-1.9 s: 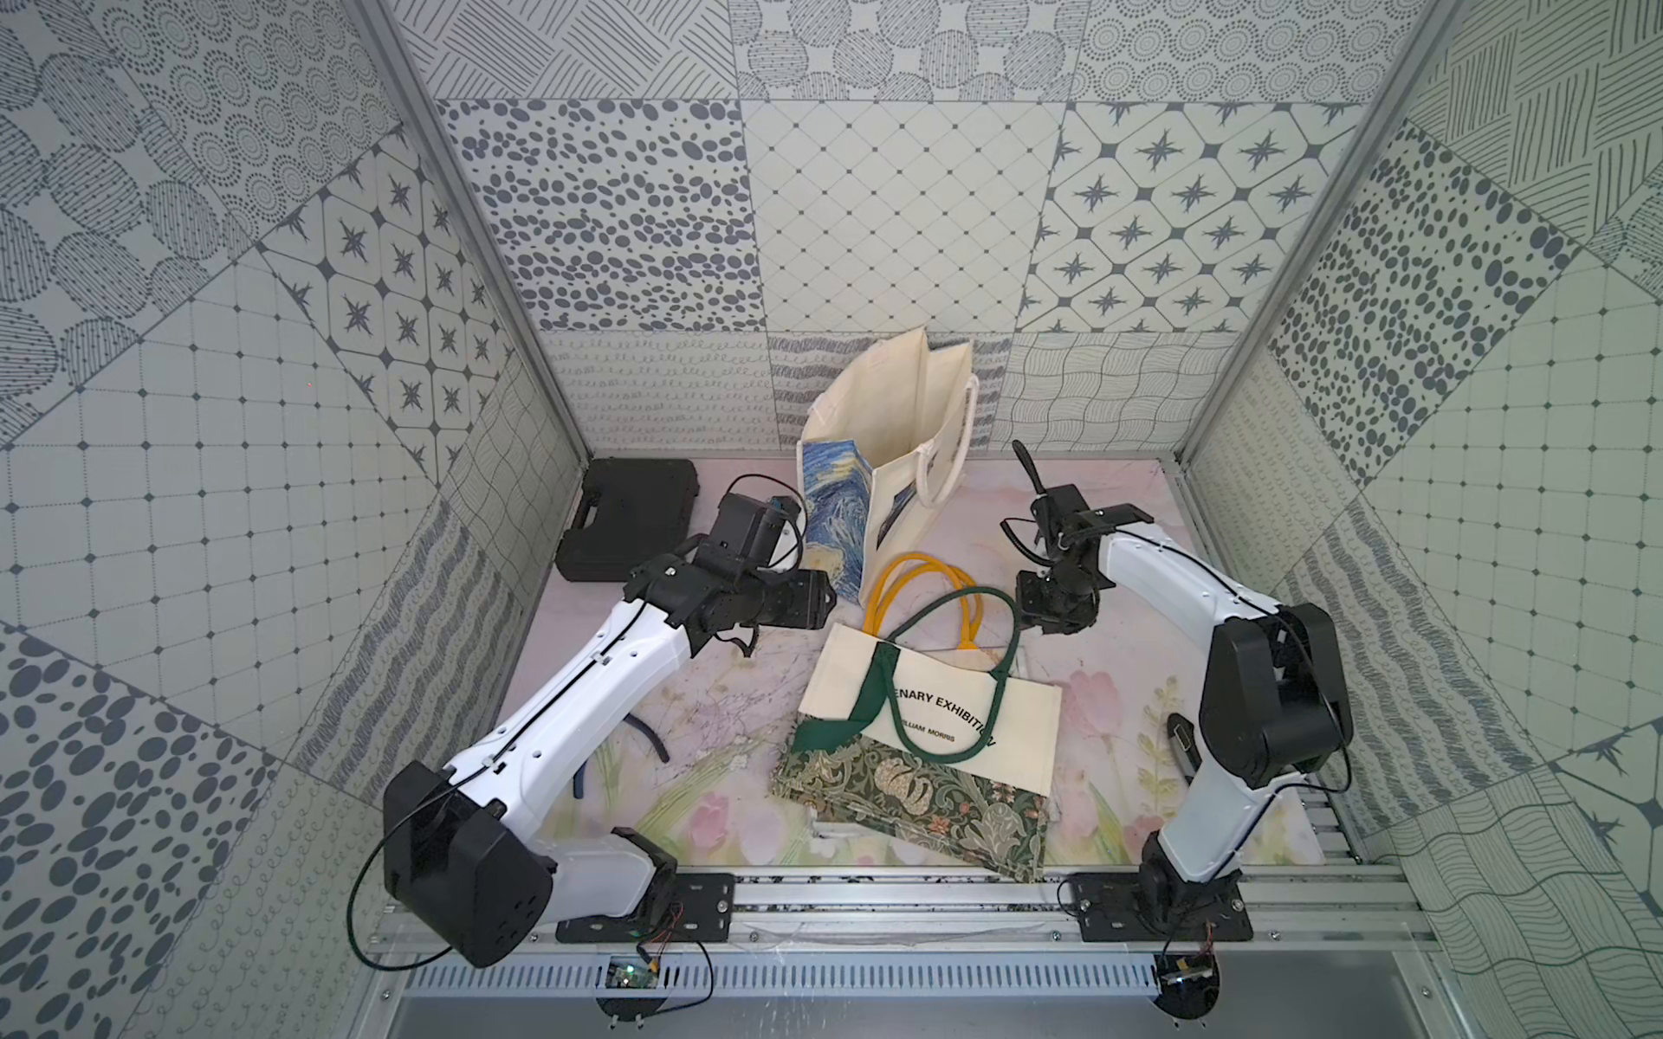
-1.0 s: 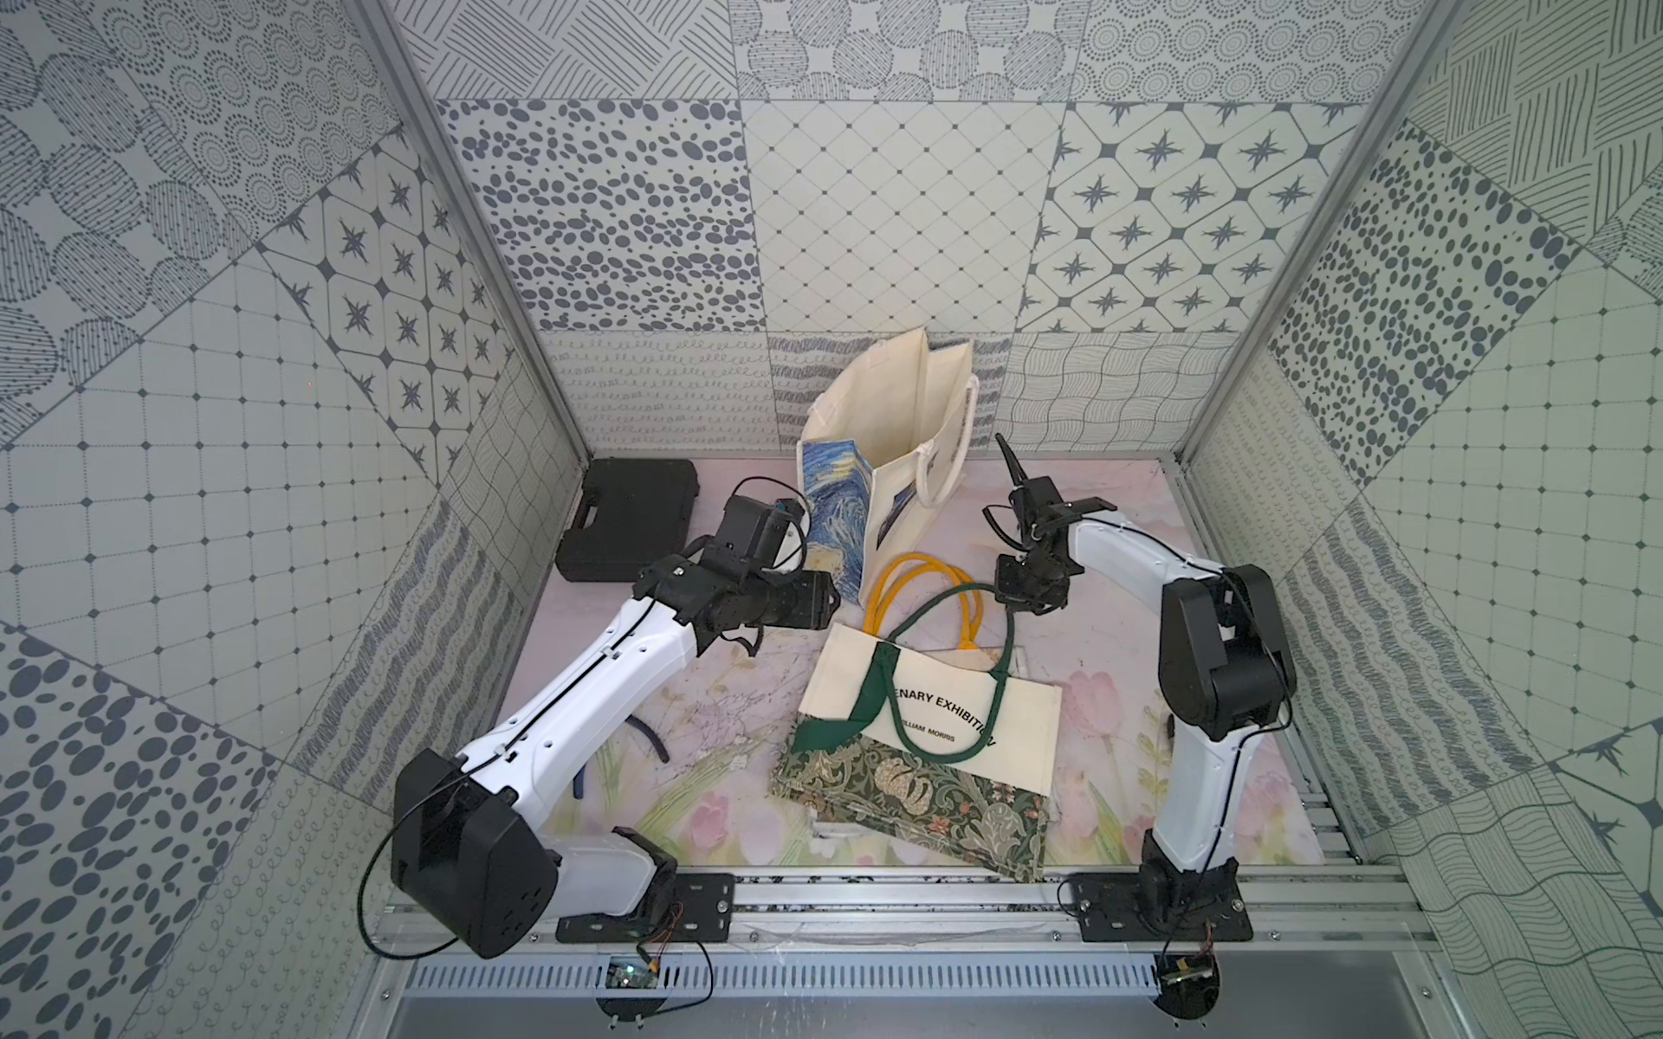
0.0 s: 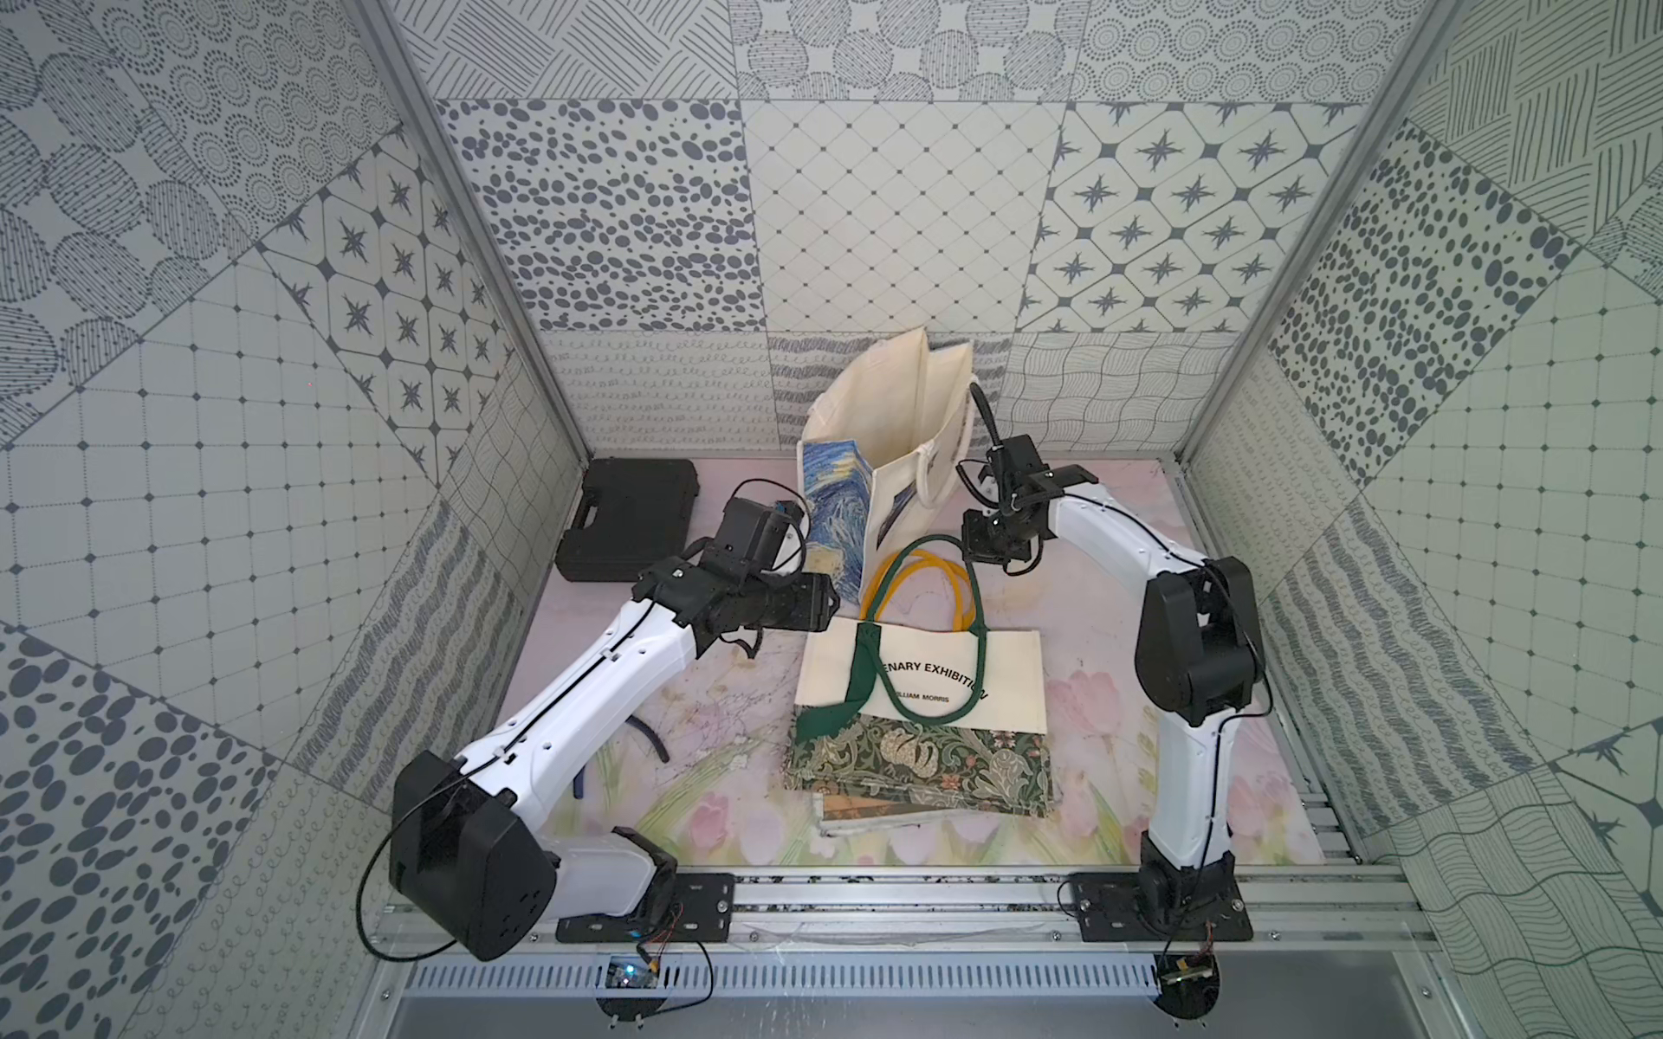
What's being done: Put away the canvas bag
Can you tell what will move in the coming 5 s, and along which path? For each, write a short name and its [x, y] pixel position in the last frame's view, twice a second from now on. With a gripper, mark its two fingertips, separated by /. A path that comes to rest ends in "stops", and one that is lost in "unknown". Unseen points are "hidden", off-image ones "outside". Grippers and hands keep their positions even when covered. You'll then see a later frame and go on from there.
robot's left gripper: [797, 601]/[837, 603] [793, 624]/[831, 621] [785, 677]/[822, 670] [799, 682]/[821, 677] [807, 689]/[809, 688] [812, 698]/[813, 697] [823, 716]/[824, 716] [799, 712]/[825, 704] [812, 671]/[813, 671] [822, 675]/[823, 674] [825, 676]/[825, 676]
robot's right gripper: [962, 556]/[967, 557] [991, 571]/[1008, 575] [1038, 682]/[1058, 688] [1020, 711]/[1039, 718] [1022, 697]/[1036, 703] [1017, 667]/[1030, 672] [1020, 649]/[1033, 654] [1032, 649]/[1048, 656] [1017, 670]/[1022, 672] [992, 695]/[992, 695] [990, 704]/[990, 704]

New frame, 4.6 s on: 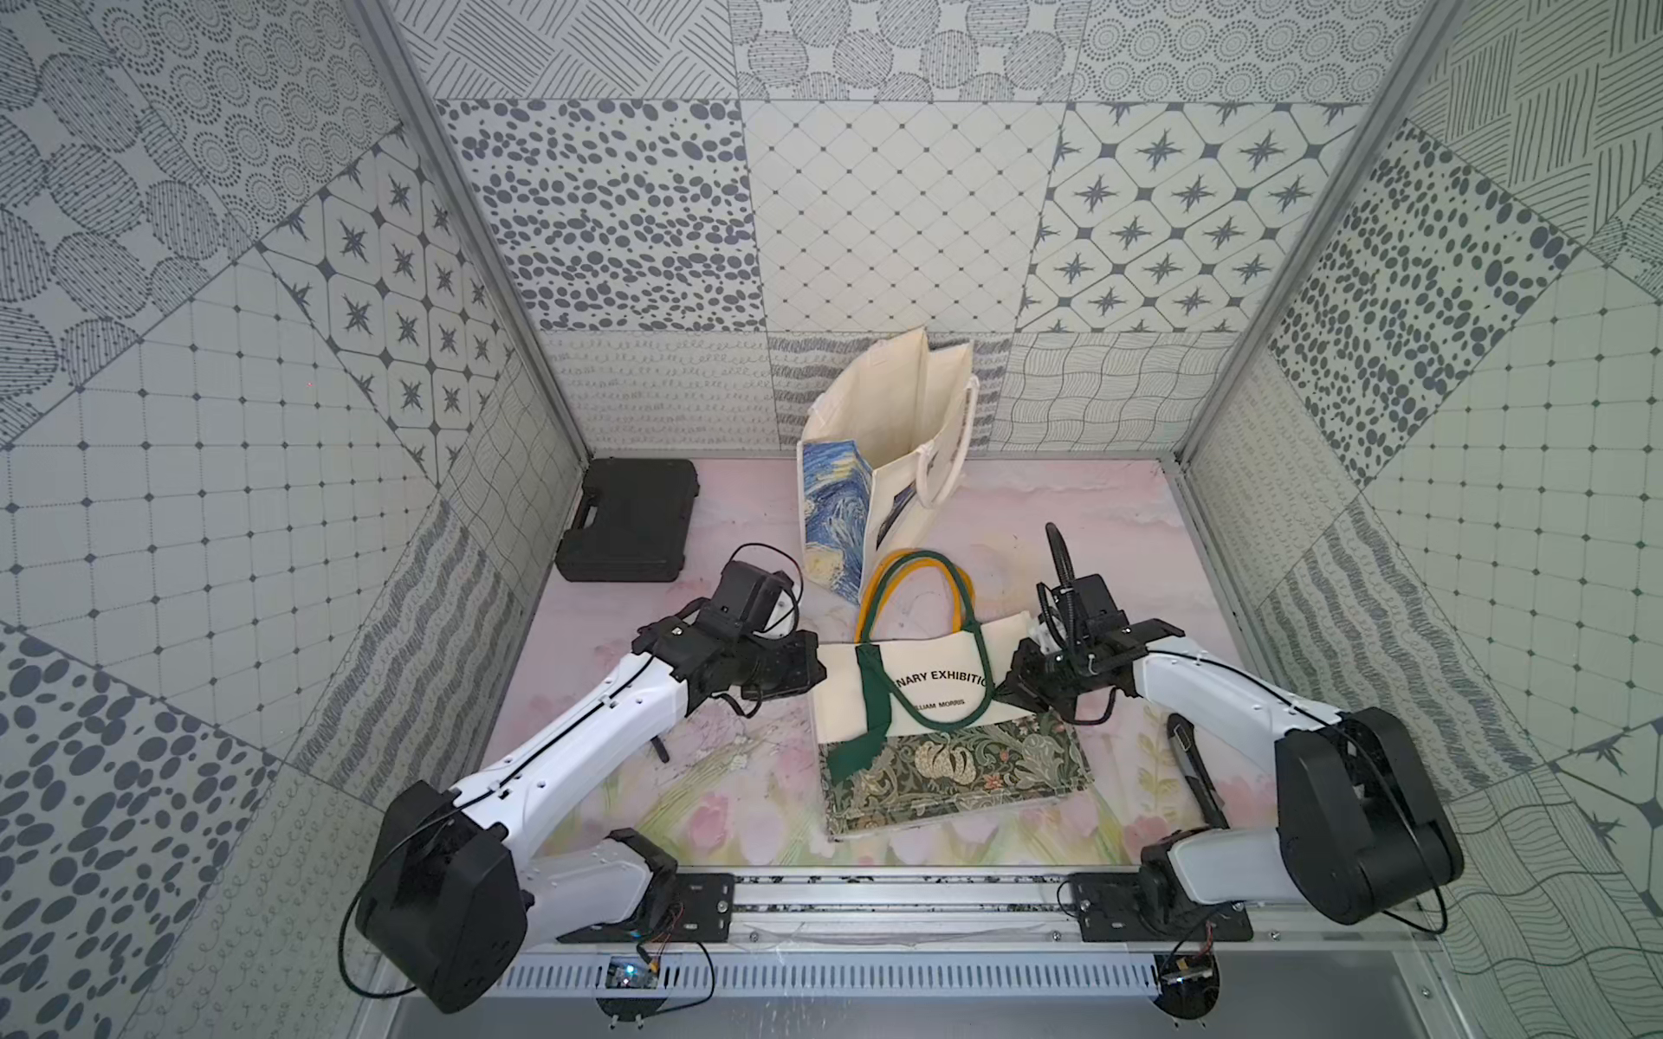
green-handled floral exhibition tote: [946, 717] [946, 717] [946, 717] [946, 717] [946, 717] [946, 717] [946, 717] [940, 717] [925, 716] [908, 715] [904, 714]
robot's left gripper: [823, 674]/[824, 674] [825, 675]/[826, 675] [824, 676]/[825, 676] [822, 684]/[824, 684] [812, 714]/[833, 707] [814, 743]/[836, 733] [820, 744]/[841, 735] [810, 743]/[832, 733] [800, 743]/[821, 734] [782, 730]/[803, 722] [780, 704]/[800, 697]
robot's right gripper: [993, 696]/[993, 696] [985, 703]/[985, 703] [957, 629]/[957, 629] [984, 623]/[984, 623] [1033, 664]/[1056, 676] [1023, 701]/[1046, 714] [1042, 704]/[1070, 716] [1025, 705]/[1051, 718] [1006, 716]/[1031, 726] [991, 729]/[1016, 739] [1003, 664]/[1061, 682]

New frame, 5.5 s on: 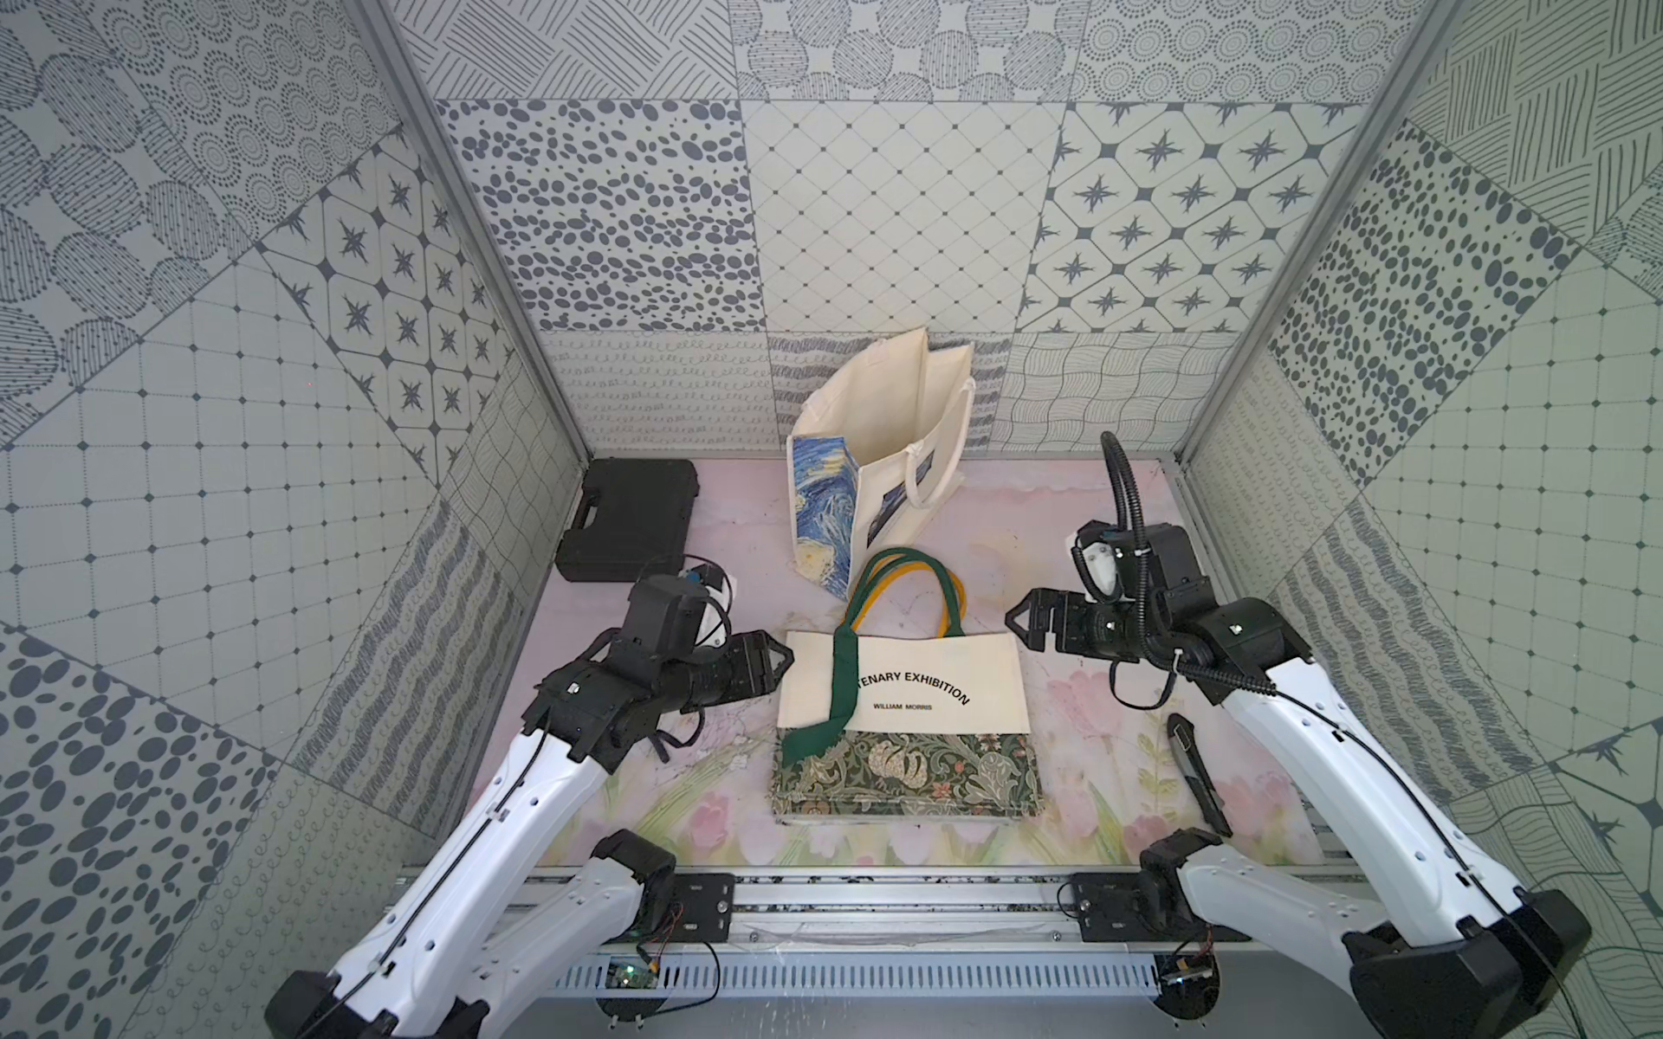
robot's left gripper: [753, 665]/[790, 656] [759, 659]/[792, 647] [775, 614]/[811, 603] [757, 514]/[786, 497] [787, 456]/[806, 448] [807, 440]/[820, 435] [838, 443]/[847, 440] [849, 457]/[857, 454] [851, 464]/[857, 460] [852, 479]/[857, 475] [856, 481]/[861, 477]
robot's right gripper: [1006, 620]/[1064, 628] [948, 640]/[970, 662] [902, 569]/[921, 603] [875, 480]/[921, 477] [854, 474]/[903, 465] [841, 492]/[886, 492] [811, 457]/[856, 464] [833, 450]/[864, 457] [842, 472]/[869, 477] [839, 478]/[876, 485] [855, 491]/[858, 491]

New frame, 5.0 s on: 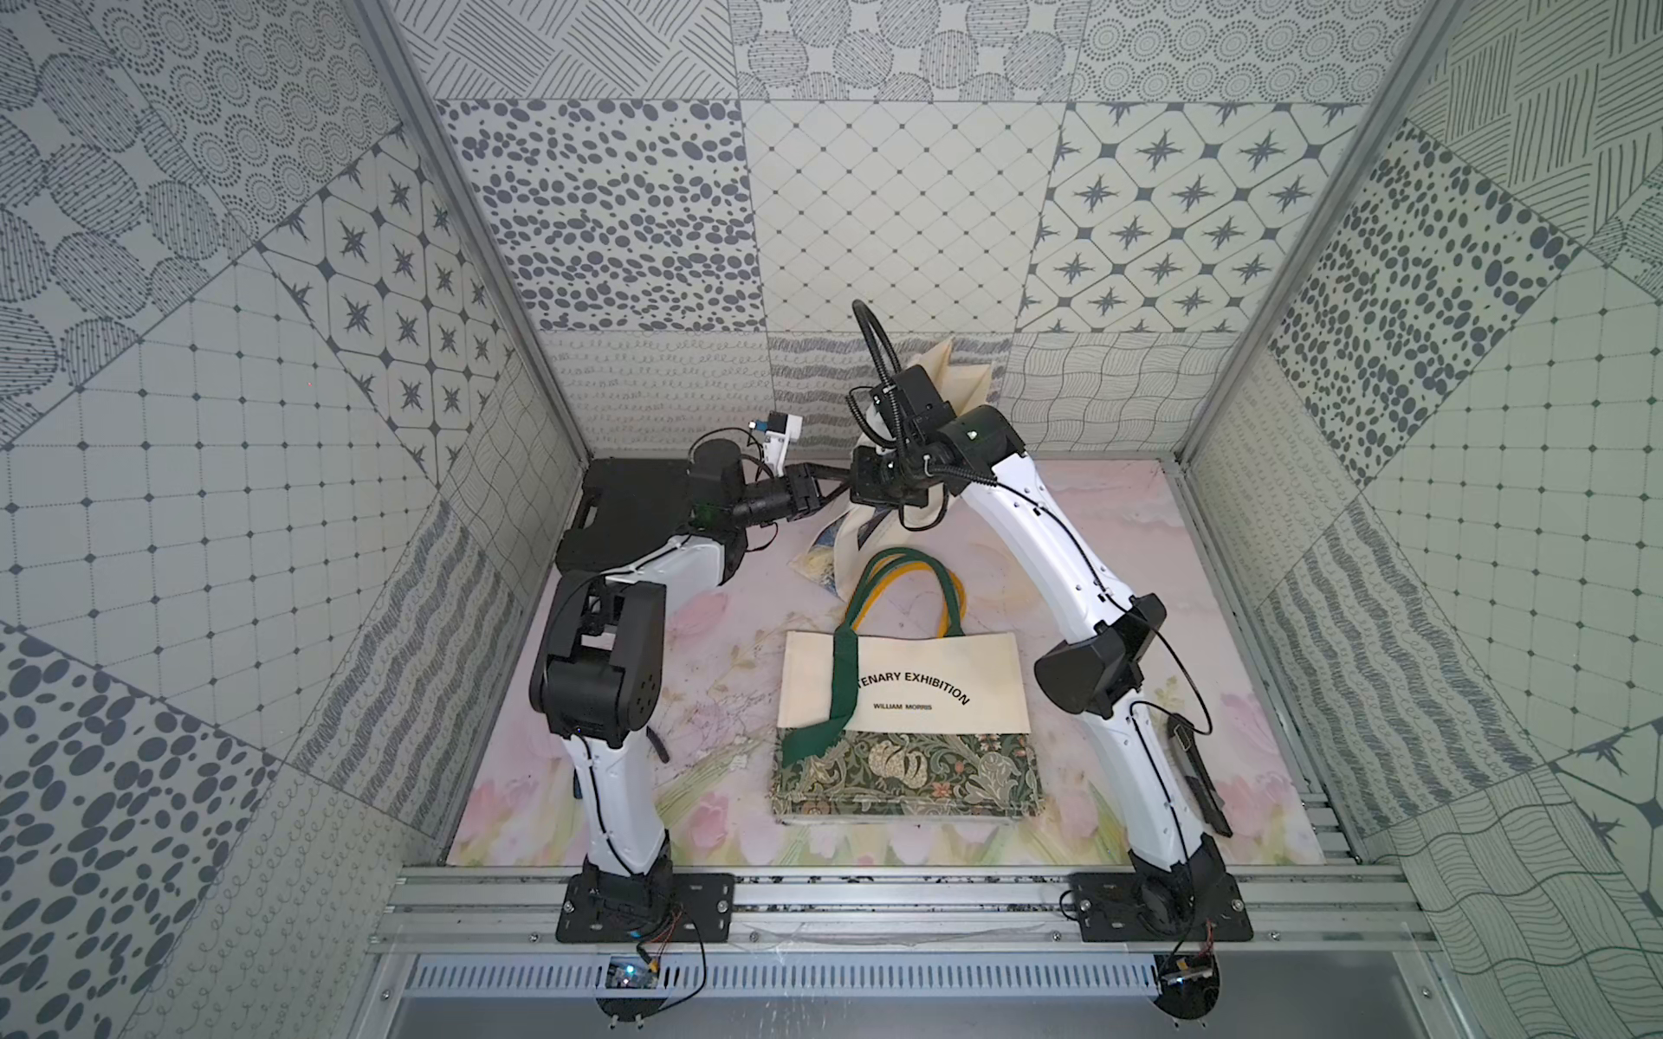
Starry Night canvas bag: [897, 468] [907, 478] [1006, 507] [1014, 597] [1004, 604] [1001, 584] [1018, 571] [1021, 606] [1021, 652] [1008, 650] [951, 665]
robot's left gripper: [856, 481]/[861, 477] [824, 450]/[838, 450] [888, 491]/[914, 517] [926, 554]/[957, 596] [914, 575]/[943, 616] [898, 590]/[920, 616] [887, 616]/[913, 645] [907, 649]/[909, 651] [909, 735]/[911, 736] [910, 745]/[912, 744] [879, 721]/[880, 720]
robot's right gripper: [855, 491]/[858, 491] [898, 464]/[902, 464] [977, 435]/[982, 436] [977, 526]/[982, 526] [975, 535]/[979, 536] [979, 503]/[984, 504] [1004, 488]/[1008, 489] [1012, 486]/[1015, 487] [973, 538]/[977, 538] [910, 545]/[914, 546] [875, 558]/[879, 558]

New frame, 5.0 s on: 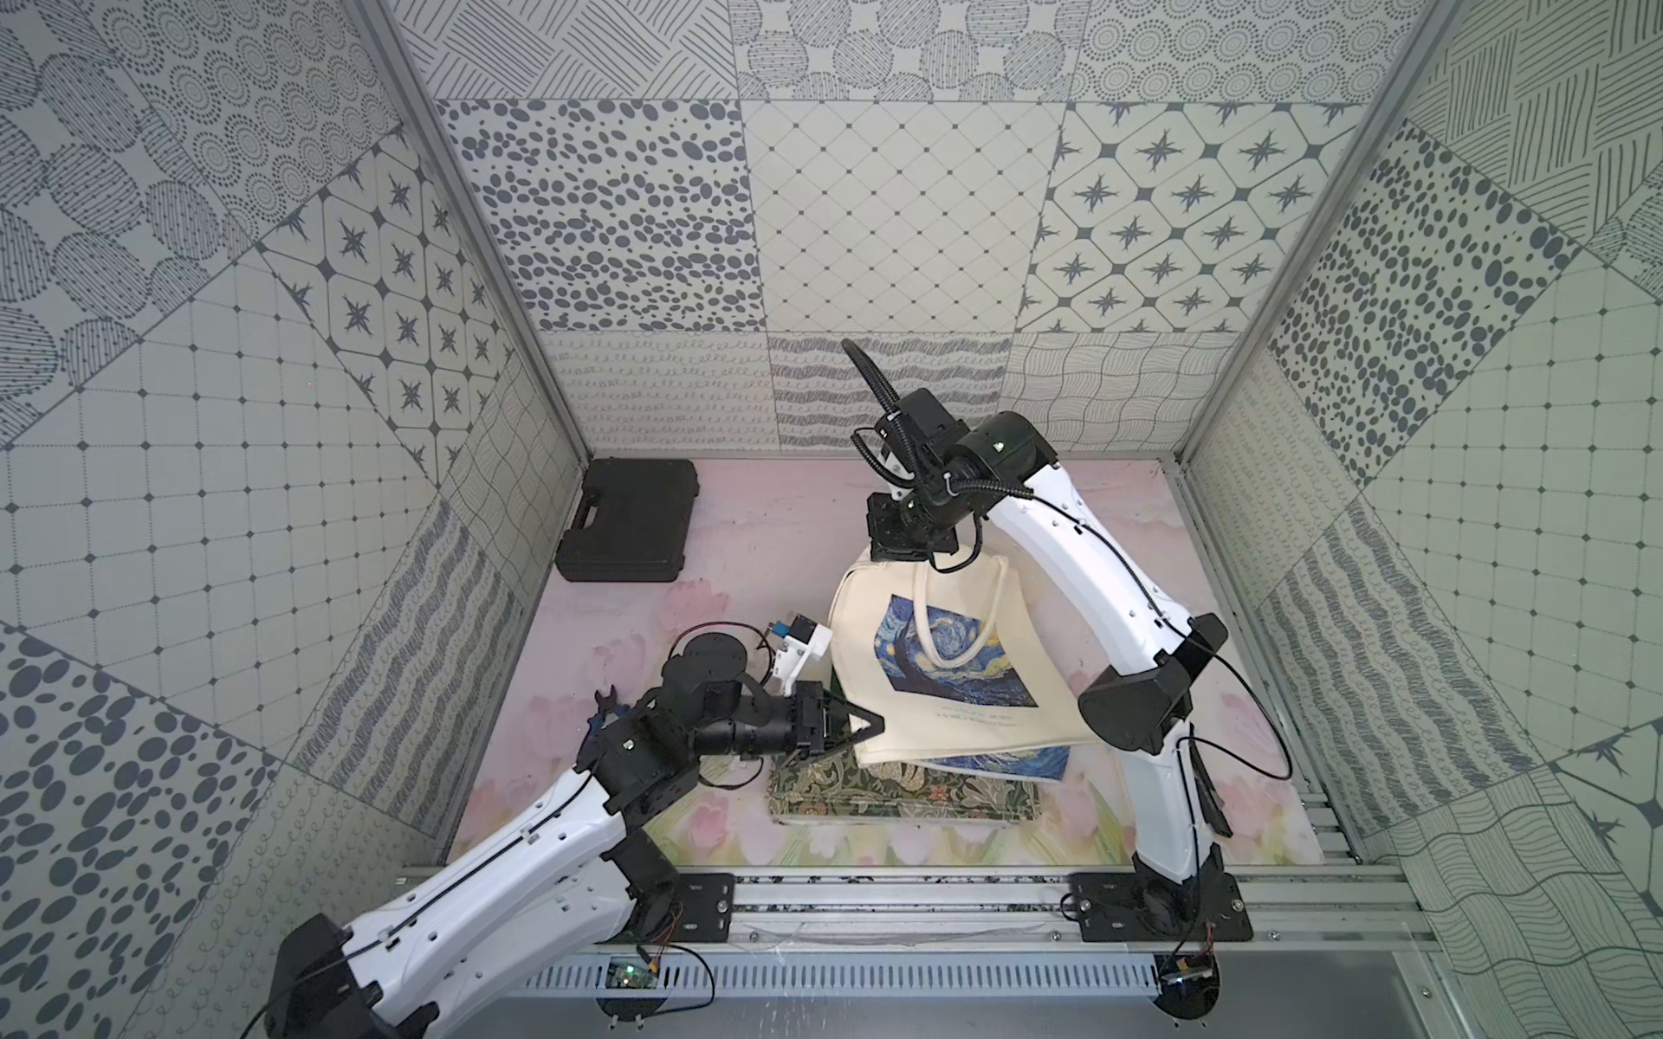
Starry Night canvas bag: [951, 665] [946, 691] [964, 709] [964, 707] [964, 704] [970, 700] [972, 699] [973, 696] [962, 672] [946, 650] [944, 676]
robot's left gripper: [879, 721]/[880, 720] [817, 740]/[827, 736] [778, 728]/[802, 719] [796, 711]/[821, 703] [825, 689]/[856, 682] [837, 682]/[867, 681] [831, 680]/[861, 680] [860, 679]/[876, 676] [878, 634]/[879, 634] [861, 619]/[862, 619] [846, 649]/[848, 648]
robot's right gripper: [875, 558]/[879, 558] [852, 593]/[856, 593] [842, 617]/[867, 620] [928, 582]/[976, 595] [1049, 661]/[1095, 692] [1066, 650]/[1105, 687] [1060, 660]/[1096, 696] [1046, 668]/[1076, 705] [1058, 656]/[1089, 694] [1051, 652]/[1077, 691] [1034, 637]/[1056, 674]

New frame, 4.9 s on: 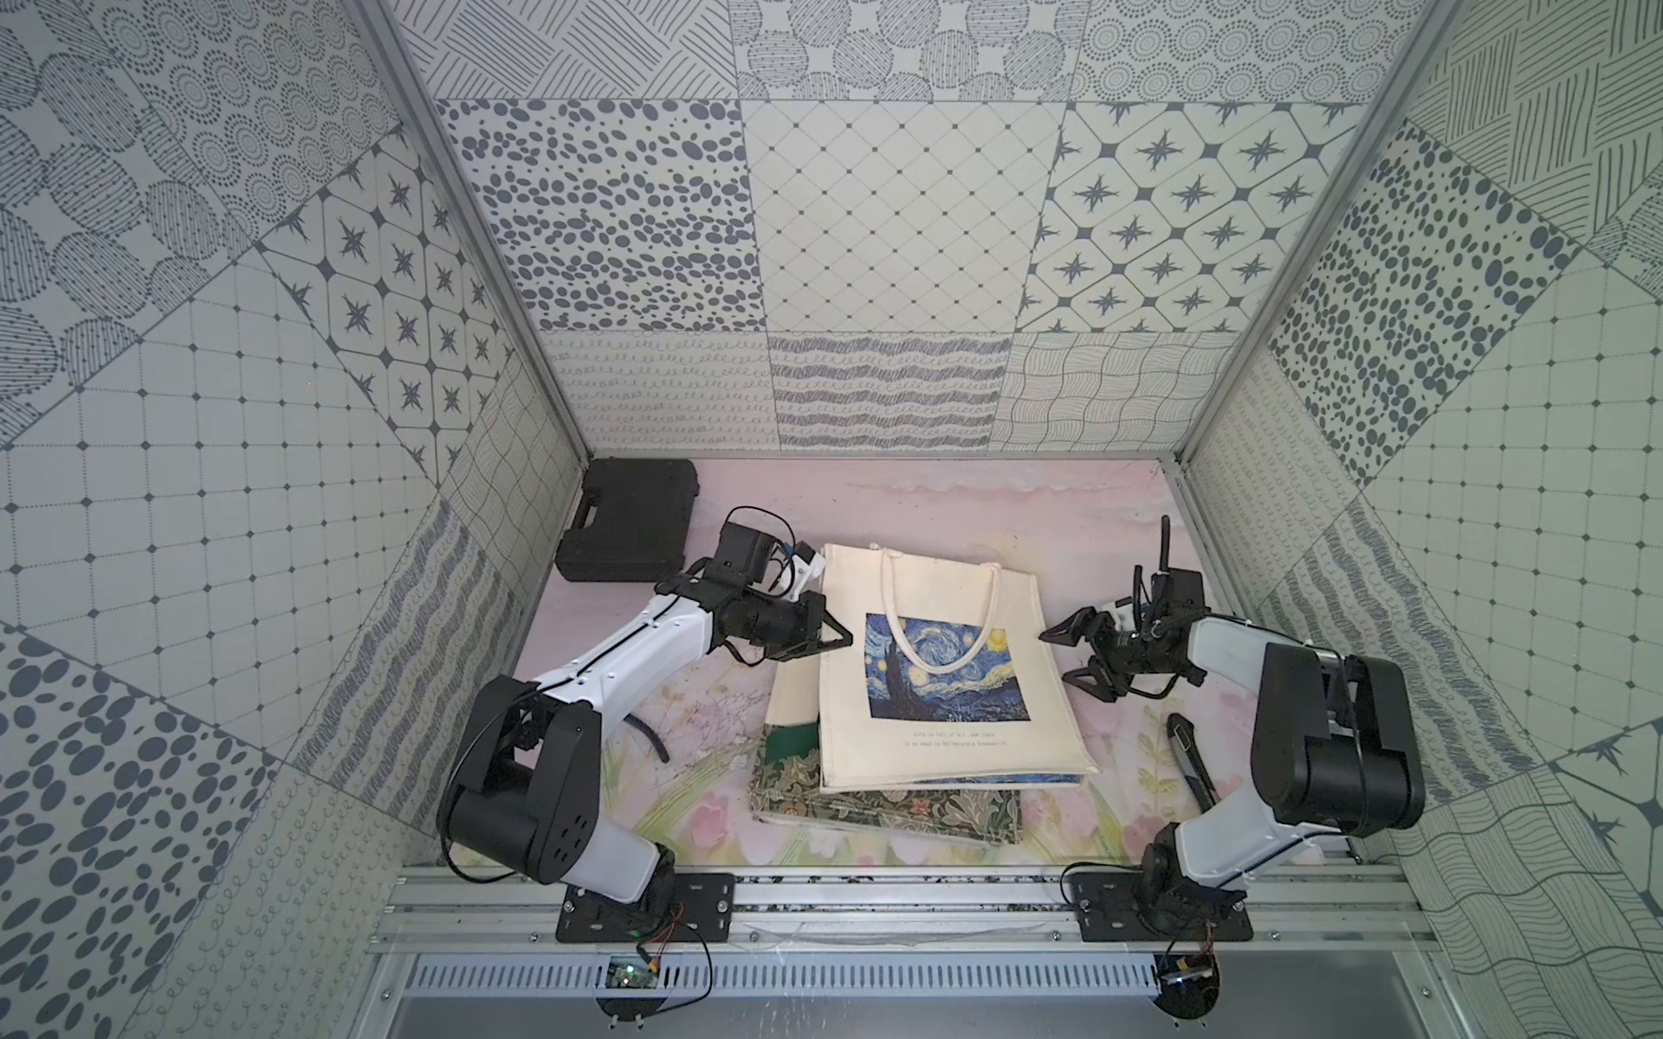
Starry Night canvas bag: [946, 673] [938, 688] [939, 651] [941, 613] [922, 659] [903, 705] stops
green-handled floral exhibition tote: [891, 725] [886, 735] [886, 735] [886, 735] [885, 754] [884, 773] stops
robot's left gripper: [850, 643]/[851, 643] [840, 659]/[841, 659] [835, 654]/[836, 654] [845, 583]/[847, 583] [822, 663]/[824, 662] [797, 672]/[812, 666] [785, 659]/[839, 653] [838, 847]/[839, 847] [856, 868]/[857, 868] [857, 858]/[858, 858] [846, 875]/[847, 875]
robot's right gripper: [1041, 639]/[1062, 677] [1022, 641]/[1039, 669] [1044, 639]/[1045, 641] [1049, 560]/[1049, 562] [1006, 659]/[1007, 661] [1021, 690]/[1024, 695] [1038, 719]/[1068, 741] [1043, 710]/[1073, 730] [1044, 706]/[1074, 726] [1039, 673]/[1067, 694] [1039, 657]/[1068, 677]

